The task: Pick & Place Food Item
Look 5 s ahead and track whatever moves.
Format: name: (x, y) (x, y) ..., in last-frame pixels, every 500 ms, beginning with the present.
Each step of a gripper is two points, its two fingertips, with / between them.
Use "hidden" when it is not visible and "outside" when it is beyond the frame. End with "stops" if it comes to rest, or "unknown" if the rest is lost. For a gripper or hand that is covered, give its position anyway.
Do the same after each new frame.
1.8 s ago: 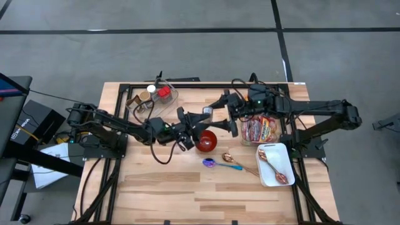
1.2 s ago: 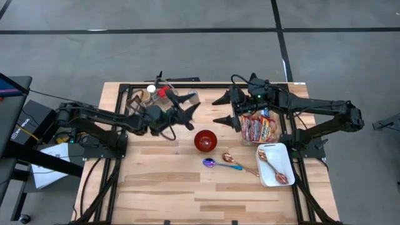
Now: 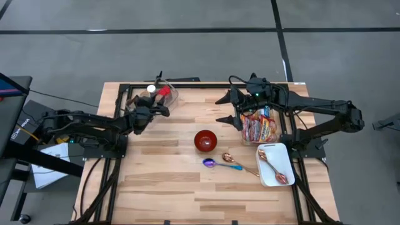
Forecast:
robot's left gripper: (158, 94)/(164, 96) (158, 97)/(164, 98) (158, 99)/(164, 100) (158, 99)/(164, 100) (158, 100)/(164, 101) (158, 100)/(164, 101) (158, 100)/(164, 101) (157, 99)/(165, 101) (157, 99)/(165, 100) (169, 98)/(175, 103) (177, 125)/(176, 134)
robot's right gripper: (216, 120)/(215, 104) (216, 119)/(215, 103) (216, 119)/(215, 103) (215, 119)/(215, 103) (215, 119)/(215, 103) (215, 119)/(215, 103) (215, 119)/(215, 103) (215, 119)/(215, 103) (215, 119)/(215, 103) (216, 118)/(216, 103) (222, 124)/(223, 111)

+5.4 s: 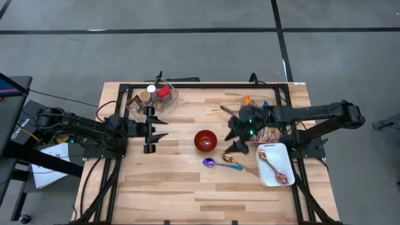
robot's left gripper: (169, 125)/(169, 134) (150, 129)/(149, 138) (136, 148)/(134, 155) (133, 148)/(131, 155) stops
robot's right gripper: (225, 151)/(224, 140) (230, 174)/(235, 162) (230, 180)/(238, 168) (221, 173)/(230, 161) (217, 172)/(221, 157) (215, 175)/(217, 160) (213, 174)/(215, 159) (216, 174)/(217, 161) (214, 173)/(216, 162) (215, 171)/(216, 162) (215, 167)/(216, 164)

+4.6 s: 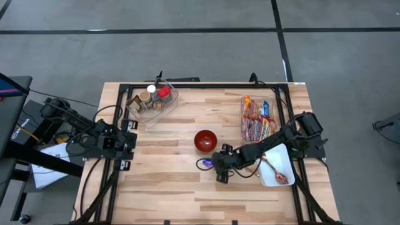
iridescent spoon: (221, 164) (221, 164) (221, 169) (229, 173) (247, 174) (263, 175) (268, 169) (273, 164) (274, 164) (274, 165) (274, 167)
robot's right gripper: (215, 170)/(216, 162) (215, 166)/(216, 164) (215, 165)/(216, 165) (216, 178)/(216, 178) (232, 182)/(232, 182) (261, 169)/(261, 169) (267, 161)/(267, 160) (270, 156)/(270, 156) (270, 157)/(271, 157) (269, 159)/(270, 158) (270, 161)/(270, 161)

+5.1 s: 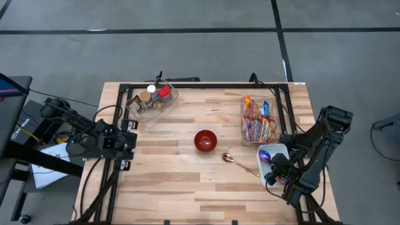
robot's right gripper: (269, 162)/(270, 161) (266, 160)/(268, 158) (263, 167)/(266, 165) (269, 176)/(271, 174) (265, 179)/(267, 177) (266, 177)/(268, 175) (266, 183)/(267, 180) (265, 181)/(266, 178) (260, 166)/(262, 164) (241, 162)/(243, 160) (234, 163)/(238, 156)

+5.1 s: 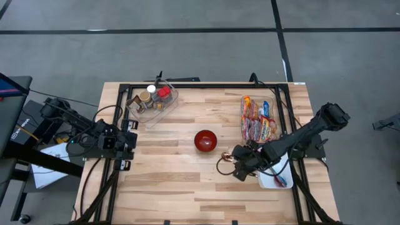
long copper spoon: (239, 164) (239, 164) (239, 164) (239, 165) (237, 168) (231, 172) (241, 172) (256, 170) (267, 168) (274, 167) (275, 168)
robot's right gripper: (234, 163)/(237, 155) (239, 167)/(240, 160) (236, 167)/(238, 161) (236, 167)/(237, 162) (232, 168)/(232, 168) (222, 172)/(222, 172) (229, 170)/(229, 170) (254, 159)/(254, 159) (265, 159)/(265, 159) (270, 164)/(270, 164) (271, 165)/(271, 165)

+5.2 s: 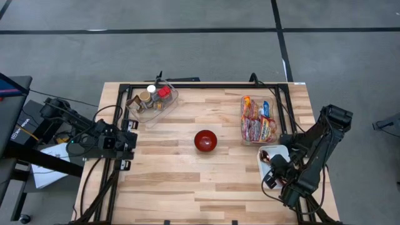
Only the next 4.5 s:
iridescent spoon: (274, 168) (274, 168) hidden hidden hidden hidden (262, 167) hidden (262, 167) (262, 167)
long copper spoon: (275, 168) (274, 169) hidden hidden hidden hidden (263, 166) stops
white rectangular tray: (276, 167) (276, 167) (275, 167) (273, 167) (272, 167) (268, 165) (264, 164) stops
rose gold spoon pair: (274, 169) (274, 169) hidden hidden hidden hidden (262, 167) hidden (262, 167) (262, 167)
robot's left gripper: (133, 148)/(132, 155) (133, 148)/(132, 155) (133, 148)/(132, 155) (133, 148)/(132, 155) (133, 148)/(132, 155) (133, 148)/(132, 154) (133, 148)/(132, 154) (133, 148)/(132, 155) (137, 146)/(136, 153) (156, 135)/(155, 141)
robot's right gripper: (271, 165)/(272, 164) (270, 164)/(273, 160) (265, 163)/(269, 160) (265, 164)/(269, 161) (262, 167)/(265, 164) (252, 159)/(255, 156) (251, 157)/(254, 154) (254, 159)/(258, 156) (250, 152)/(253, 147) (232, 146)/(234, 141)

